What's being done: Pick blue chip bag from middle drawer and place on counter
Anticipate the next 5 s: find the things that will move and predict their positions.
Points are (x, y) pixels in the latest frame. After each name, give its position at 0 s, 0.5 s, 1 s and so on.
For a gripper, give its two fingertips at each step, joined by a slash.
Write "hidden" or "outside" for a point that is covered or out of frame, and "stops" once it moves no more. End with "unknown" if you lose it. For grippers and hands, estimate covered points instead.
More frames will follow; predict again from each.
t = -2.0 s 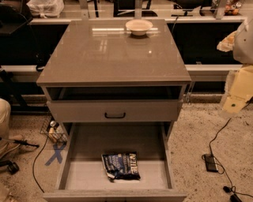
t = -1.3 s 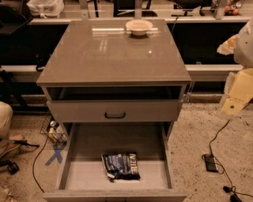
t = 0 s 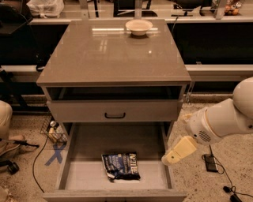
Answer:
robot gripper: (164, 161)/(182, 119) (158, 168)/(176, 127) (148, 177)/(167, 138) (141, 179)/(159, 145) (138, 178)/(156, 146) (136, 176)/(155, 144) (134, 174)/(154, 142) (131, 173)/(152, 142) (131, 173)/(151, 144) (130, 174)/(149, 145) (128, 176)/(147, 147)

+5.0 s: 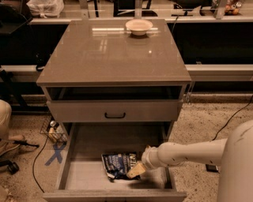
blue chip bag: (121, 166) (121, 166) (121, 166) (120, 163) (119, 161) (119, 160) (118, 158) (126, 156) (133, 146) (139, 131) (145, 117)
robot gripper: (128, 176)/(147, 147) (127, 178)/(145, 151) (127, 180)/(144, 153) (129, 174)/(139, 158) (130, 169)/(137, 158) (131, 165)/(136, 155) (132, 160)/(135, 152) (141, 160)/(144, 151) (150, 151)/(153, 141) (158, 138)/(163, 127) (167, 125)/(172, 113)

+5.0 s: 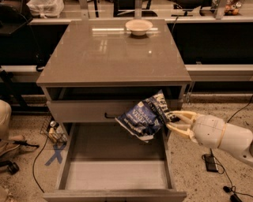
blue chip bag: (145, 117) (145, 112) (142, 99) (133, 74) (123, 55) (116, 48) (109, 40) (104, 36) (98, 36) (97, 44) (99, 51)
robot gripper: (167, 125)/(172, 113) (166, 120)/(171, 108) (163, 107)/(169, 95) (155, 82)/(161, 71) (143, 60)/(149, 50) (133, 51)/(139, 41) (123, 41)/(129, 33) (117, 36)/(123, 29) (111, 35)/(117, 28) (107, 39)/(117, 26) (109, 49)/(127, 23)

